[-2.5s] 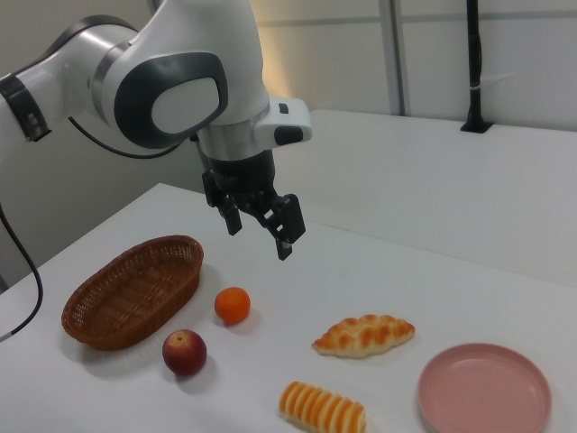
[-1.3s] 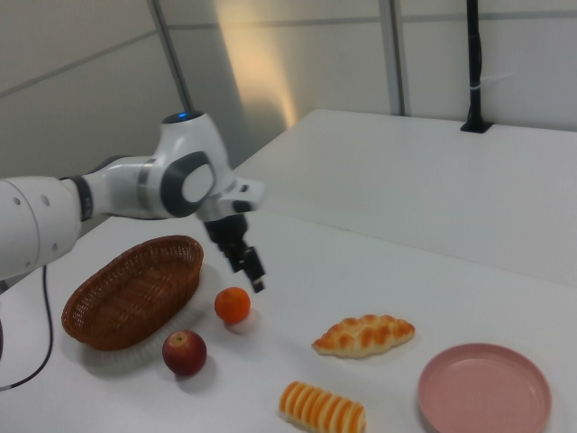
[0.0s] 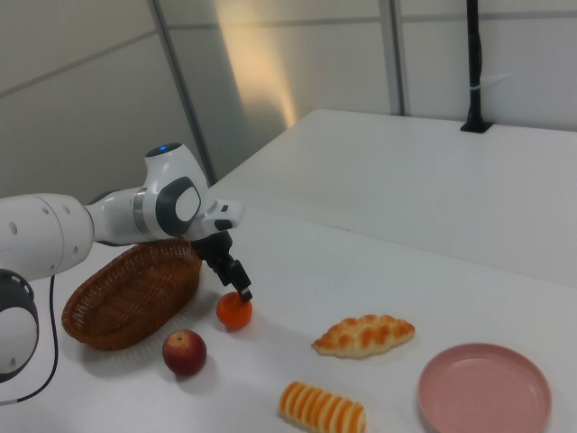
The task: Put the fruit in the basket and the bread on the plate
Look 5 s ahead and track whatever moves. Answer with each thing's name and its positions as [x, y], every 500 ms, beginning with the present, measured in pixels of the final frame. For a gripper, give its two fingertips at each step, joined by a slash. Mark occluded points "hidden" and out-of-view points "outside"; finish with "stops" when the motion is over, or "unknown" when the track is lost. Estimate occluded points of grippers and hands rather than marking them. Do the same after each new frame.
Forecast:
orange: [234, 310] [233, 312] [231, 308] [223, 282] [195, 286] [168, 289] [149, 294] [154, 299] hidden hidden hidden
pointed braided bread: [364, 336] [364, 336] [364, 336] [364, 336] [364, 336] [364, 336] [364, 336] [364, 336] [364, 336] [364, 336] [390, 331]
gripper: [248, 299]/[229, 284] [248, 315]/[230, 301] [248, 325]/[232, 314] [238, 295]/[222, 283] [168, 281]/[151, 274] [156, 294]/[135, 287] [176, 276]/[163, 262] [293, 289]/[289, 262] [355, 318]/[353, 285] [363, 344]/[357, 313] [372, 359]/[363, 330]

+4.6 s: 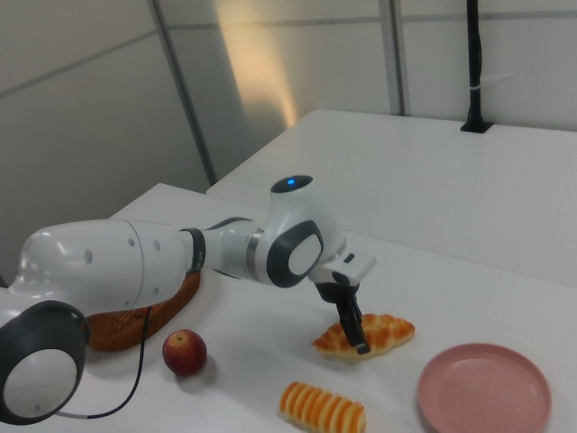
pointed braided bread: [364, 336] [397, 330] [429, 323] [448, 352] [463, 391] stops
gripper: [364, 349]/[358, 318] [377, 352]/[370, 325] [426, 322]/[423, 310] [471, 393]/[469, 383] [470, 405]/[459, 368] [462, 382]/[441, 340] [333, 324]/[304, 299] [265, 319]/[235, 305] [216, 329]/[189, 318] [194, 343]/[168, 334] [197, 355]/[172, 346]

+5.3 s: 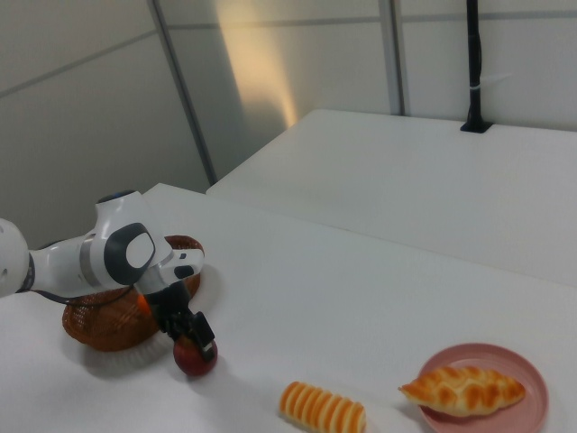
red apple: [195, 354] [168, 334] [141, 314] [126, 299] [127, 292] [125, 291] [120, 299] [116, 305] [116, 305] [116, 305] hidden
striped bread roll: [323, 410] [323, 410] [323, 410] [323, 410] [323, 410] [323, 410] [323, 410] [327, 407] [350, 393] [372, 379] [416, 387]
gripper: [210, 358]/[186, 350] [209, 317]/[187, 307] [162, 293]/[140, 287] [126, 306]/[105, 302] [125, 299]/[104, 294] [234, 288]/[222, 268] [296, 347]/[295, 314] [311, 397]/[319, 356] outside/[326, 395] [355, 414]/[359, 388] [440, 372]/[443, 356]

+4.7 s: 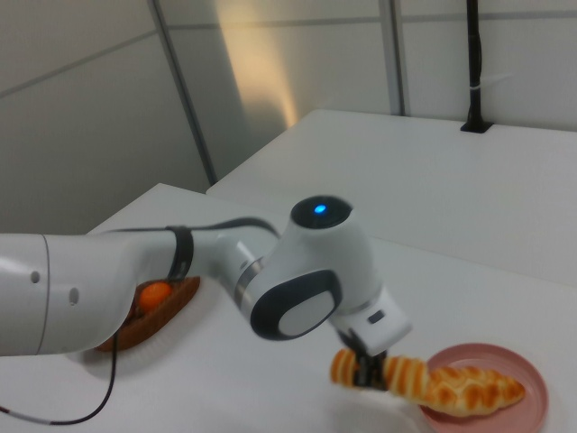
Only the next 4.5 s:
pointed braided bread: [463, 391] [463, 389] [463, 387] [462, 384] [462, 380] stops
striped bread roll: [380, 374] [437, 394] [470, 405] stops
gripper: [382, 390]/[385, 370] [464, 398]/[467, 382] [470, 419]/[475, 393] [473, 408]/[477, 356] [425, 377]/[425, 330] [304, 321]/[285, 291] [288, 314]/[254, 295] [293, 294]/[257, 276] [298, 284]/[261, 265] unknown

